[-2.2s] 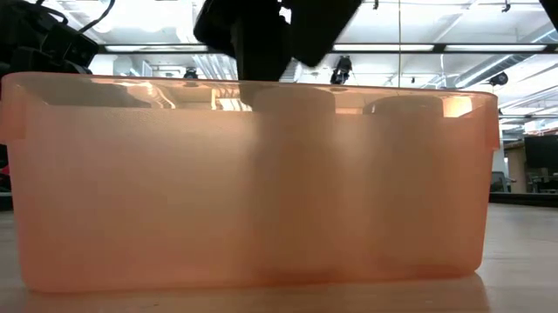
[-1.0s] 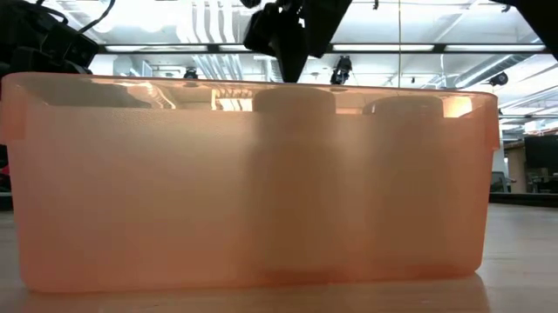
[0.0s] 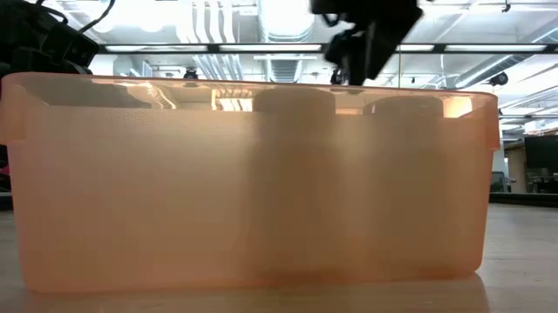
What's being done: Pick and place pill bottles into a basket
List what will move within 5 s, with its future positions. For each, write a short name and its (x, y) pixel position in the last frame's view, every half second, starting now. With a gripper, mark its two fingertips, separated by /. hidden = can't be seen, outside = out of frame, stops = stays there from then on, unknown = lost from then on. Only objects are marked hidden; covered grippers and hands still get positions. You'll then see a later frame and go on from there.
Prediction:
robot's right gripper: (368, 81)/(353, 95) (394, 103)/(384, 112) (395, 125)/(386, 132) (395, 131)/(387, 138) (394, 130)/(386, 138) (398, 131)/(387, 143) (403, 155)/(391, 164) (399, 170)/(387, 177) (400, 171)/(388, 177) (396, 172)/(391, 175) (402, 171)/(396, 174)

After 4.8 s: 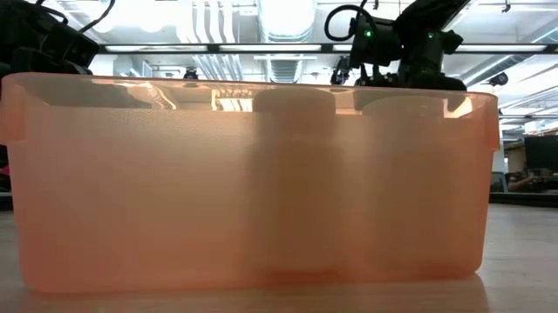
translucent orange basket: (250, 183) (250, 183) (250, 183) (250, 183) (250, 183) (250, 183) (250, 183) (250, 183) (250, 183) (260, 183) (266, 183)
white pill bottle: hidden hidden (368, 80) (355, 42) (340, 46) (340, 51) (341, 65) (347, 129) hidden hidden hidden
robot's right gripper: (398, 171)/(392, 175) (399, 157)/(394, 162) (365, 71)/(358, 82) (363, 23)/(349, 40) (339, 14)/(317, 36) (347, 16)/(321, 39) (343, 15)/(316, 39) (356, 88)/(327, 104) (367, 126)/(336, 137) (366, 149)/(336, 156) (374, 147)/(335, 156)

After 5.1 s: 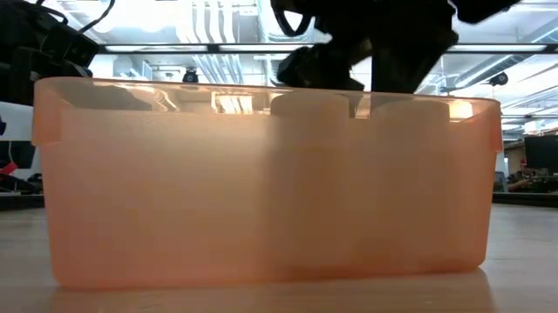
robot's left gripper: (145, 122)/(129, 120) (145, 122)/(129, 120) (145, 122)/(129, 120) (145, 122)/(129, 120) (145, 122)/(129, 120) (147, 111)/(132, 108) (148, 109)/(133, 105) (147, 111)/(132, 102) (147, 115)/(133, 103) (156, 111)/(142, 99) (166, 103)/(150, 90)
robot's right gripper: (372, 135)/(333, 146) (356, 62)/(321, 83) (304, 12)/(273, 35) (303, 24)/(276, 46) outside/(304, 15) outside (440, 2)/(418, 21) (469, 6)/(443, 24) (485, 11)/(458, 29) (481, 43)/(454, 56) (468, 96)/(448, 100)

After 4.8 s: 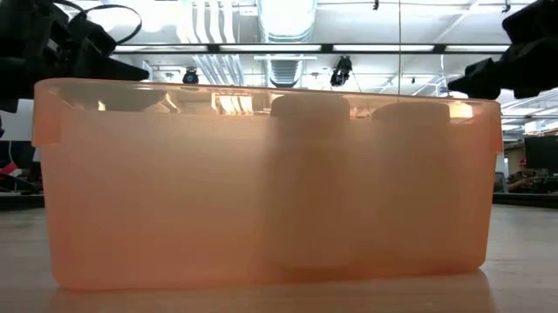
robot's left gripper: (162, 103)/(147, 90) (173, 97)/(156, 84) (184, 76)/(163, 62) (195, 39)/(165, 19) (184, 11)/outside outside outside (57, 62)/outside outside outside outside
robot's right gripper: (468, 82)/(448, 89) (466, 97)/(447, 100) (470, 115)/(449, 114) stops

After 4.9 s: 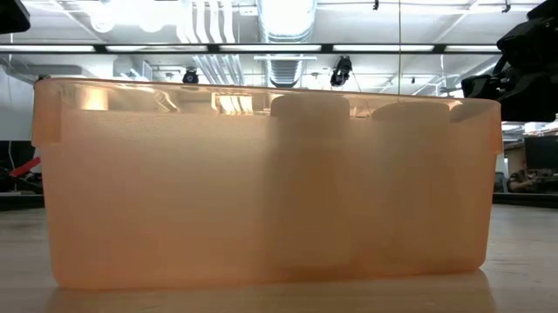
white pill bottle: hidden hidden hidden hidden hidden hidden hidden hidden (155, 37) (230, 41) (260, 79)
robot's left gripper: outside outside outside outside outside outside outside (63, 36)/(26, 11) (147, 43)/(129, 27) (239, 25)/(223, 8) (268, 77)/(257, 69)

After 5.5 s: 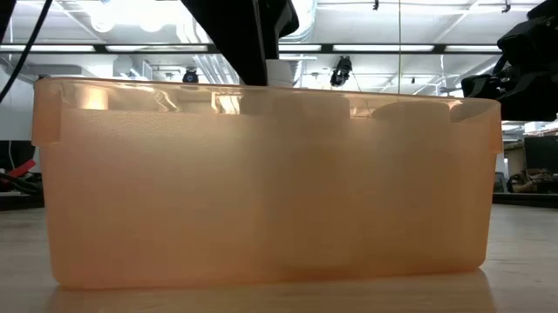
robot's left gripper: (275, 98)/(265, 92) (278, 127)/(267, 123) (283, 141)/(273, 139) (284, 142)/(270, 139) (265, 108)/(247, 98) (232, 92)/(205, 82) (151, 120)/(119, 117) (132, 152)/(106, 153) (130, 170)/(106, 175) (125, 179)/(102, 184) (119, 177)/(101, 179)

